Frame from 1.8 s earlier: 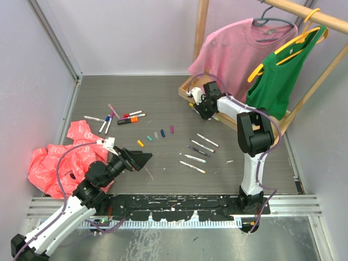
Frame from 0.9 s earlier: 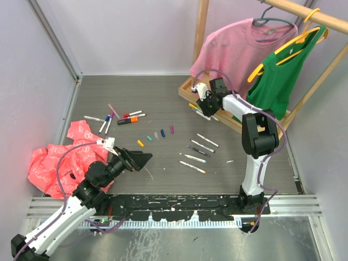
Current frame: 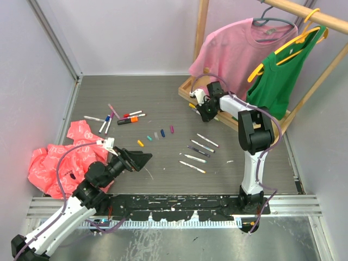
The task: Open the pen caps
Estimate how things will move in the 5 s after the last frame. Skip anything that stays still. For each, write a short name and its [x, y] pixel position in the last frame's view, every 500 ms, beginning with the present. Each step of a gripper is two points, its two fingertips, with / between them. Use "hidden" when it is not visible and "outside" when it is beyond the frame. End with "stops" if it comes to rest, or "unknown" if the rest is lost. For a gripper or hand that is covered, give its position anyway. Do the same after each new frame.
white pen with grey tip: [202, 115] [202, 115] [202, 115] [201, 115] [200, 116] [196, 118] [192, 119] [191, 120] [191, 121] [190, 122] [186, 122]
grey pen cap: [194, 110] [194, 110] [194, 110] [193, 110] [192, 111] [189, 112] [185, 113] [183, 114] [184, 115] [183, 115] [178, 115]
robot's left gripper: [143, 152]/[151, 153] [142, 152]/[151, 153] [143, 152]/[151, 153] [143, 152]/[151, 153] [144, 153]/[152, 154] [146, 153]/[153, 154] [146, 153]/[154, 153] [147, 153]/[154, 153] [147, 152]/[154, 152] [153, 144]/[162, 143] [165, 127]/[171, 123]
robot's right gripper: [204, 120]/[206, 119] [203, 117]/[206, 114] [205, 117]/[208, 115] [205, 120]/[206, 118] [203, 120]/[205, 118] [198, 122]/[199, 121] [194, 125]/[196, 122] [195, 124]/[196, 123] [195, 125]/[196, 124] [194, 126]/[195, 125] [191, 125]/[192, 124]

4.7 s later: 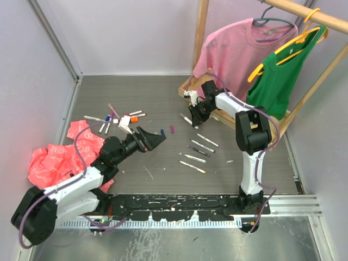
white pen with grey tip: [190, 122] [184, 122] [179, 121] [175, 123] [175, 124] [175, 125] [177, 126] [178, 128] [187, 130] [200, 131] [213, 133]
grey pen cap: [182, 115] [177, 115] [171, 114] [167, 115] [166, 116] [167, 116] [168, 117] hidden hidden hidden hidden
robot's left gripper: [157, 137]/[164, 136] [167, 123]/[173, 118] [165, 115]/[169, 109] [166, 111]/[169, 107] [166, 114]/[168, 112] [167, 114]/[167, 114] [171, 117]/[171, 117] [162, 99]/[162, 99] [155, 92]/[156, 91] [178, 120]/[179, 120] [179, 128]/[179, 128]
robot's right gripper: [193, 126]/[194, 125] [189, 124]/[190, 123] [182, 124]/[183, 123] [177, 128]/[177, 127] [177, 128]/[177, 127] [177, 128]/[177, 127] [175, 130]/[176, 129] [175, 128]/[176, 127] [195, 128]/[196, 126] [215, 129]/[216, 127] [214, 136]/[215, 134]

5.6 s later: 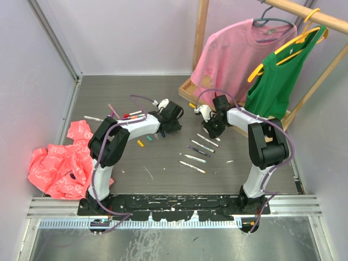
robot's left gripper: [176, 130]/[179, 128] [176, 129]/[179, 128] [169, 132]/[176, 130] [159, 143]/[172, 146] [160, 148]/[170, 151] stops
robot's right gripper: [211, 137]/[213, 135] [211, 138]/[213, 134] [210, 128]/[212, 124] [202, 112]/[206, 104] [199, 113]/[203, 107] [200, 113]/[205, 106] [200, 114]/[203, 109] [200, 114]/[203, 110] [201, 113]/[203, 111] [202, 113]/[203, 111] [200, 116]/[203, 113]

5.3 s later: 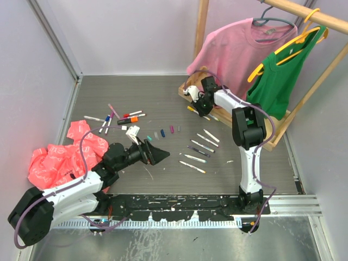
white pen with yellow tip: [201, 115] [195, 113] [190, 116] [187, 123] [184, 127] [184, 128] [184, 130] [188, 127] [205, 128] [221, 128] [222, 133]
yellow pen cap: [191, 109] [185, 105] [178, 106] [176, 111] [173, 116] [172, 118] [173, 119] [173, 117] [176, 119] [179, 122] [184, 126]
robot's left gripper: [160, 149]/[169, 152] [162, 147]/[170, 149] [162, 127]/[167, 127] [165, 116]/[172, 116] [170, 114]/[175, 112] [174, 114]/[175, 114] [176, 115]/[176, 115] [157, 88]/[157, 87] [147, 88]/[147, 87] [178, 119]/[179, 118] [187, 126]/[188, 126]
robot's right gripper: [201, 115]/[202, 115] [197, 117]/[197, 116] [189, 117]/[190, 116] [187, 123]/[187, 122] [183, 127]/[183, 126] [183, 128]/[183, 127] [180, 133]/[181, 128] [178, 130]/[179, 129] [197, 125]/[198, 124] [221, 130]/[222, 129] [220, 137]/[222, 136]

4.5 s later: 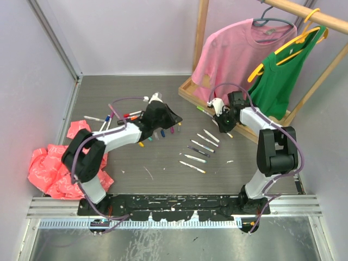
white pen with yellow tip: [222, 128] [222, 133] [221, 135] stops
yellow pen cap: [179, 122] [184, 127] [187, 129] stops
white pen with light green tip: [209, 115] [209, 115] [209, 115] [209, 115] [209, 115] hidden hidden [207, 116] [204, 118] [201, 122] [195, 123]
light green pen cap: [200, 109] [200, 109] [200, 109] [200, 109] [200, 109] hidden hidden hidden hidden hidden [185, 112]
robot's left gripper: [179, 120]/[181, 119] [187, 126]/[188, 126] [186, 128]/[188, 127] [184, 127]/[188, 125] [175, 118]/[186, 118] [155, 143]/[168, 147] [149, 147]/[162, 150] [149, 148]/[161, 151] [151, 147]/[163, 150] [158, 146]/[168, 148] [167, 139]/[175, 141]
robot's right gripper: [221, 131]/[222, 130] [220, 137]/[221, 136] [220, 137]/[222, 135] [220, 137]/[222, 135] [216, 124]/[220, 120] [205, 118]/[208, 114] [208, 118]/[212, 114] [208, 119]/[210, 116] [203, 122]/[206, 119] [202, 121]/[203, 120] [194, 122]/[194, 121]

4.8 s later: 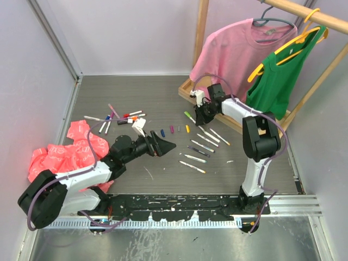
white pen with light green tip: [198, 125] [189, 121] [184, 127] [184, 129] [184, 131] [185, 134] [183, 134] [202, 128] [224, 130] [226, 134] [225, 135]
light green pen cap: [188, 114] [178, 109] [173, 114] [172, 118] [172, 120] [174, 123] [148, 94] [146, 98] [172, 121] [191, 127] [194, 128]
robot's left gripper: [166, 143]/[175, 144] [165, 131]/[173, 133] [168, 119]/[177, 118] [172, 115]/[176, 114] [174, 116]/[175, 115] [178, 120]/[178, 120] [157, 95]/[157, 95] [144, 90]/[144, 90] [177, 120]/[177, 120] [194, 126]/[195, 125] [195, 127]/[196, 127]
robot's right gripper: [197, 124]/[198, 124] [188, 122]/[189, 121] [184, 127]/[184, 127] [183, 130]/[183, 129] [182, 131]/[182, 130] [179, 136]/[180, 133] [179, 134]/[179, 133] [197, 130]/[198, 129] [223, 131]/[224, 130] [225, 137]/[226, 136] [224, 136]/[226, 134]

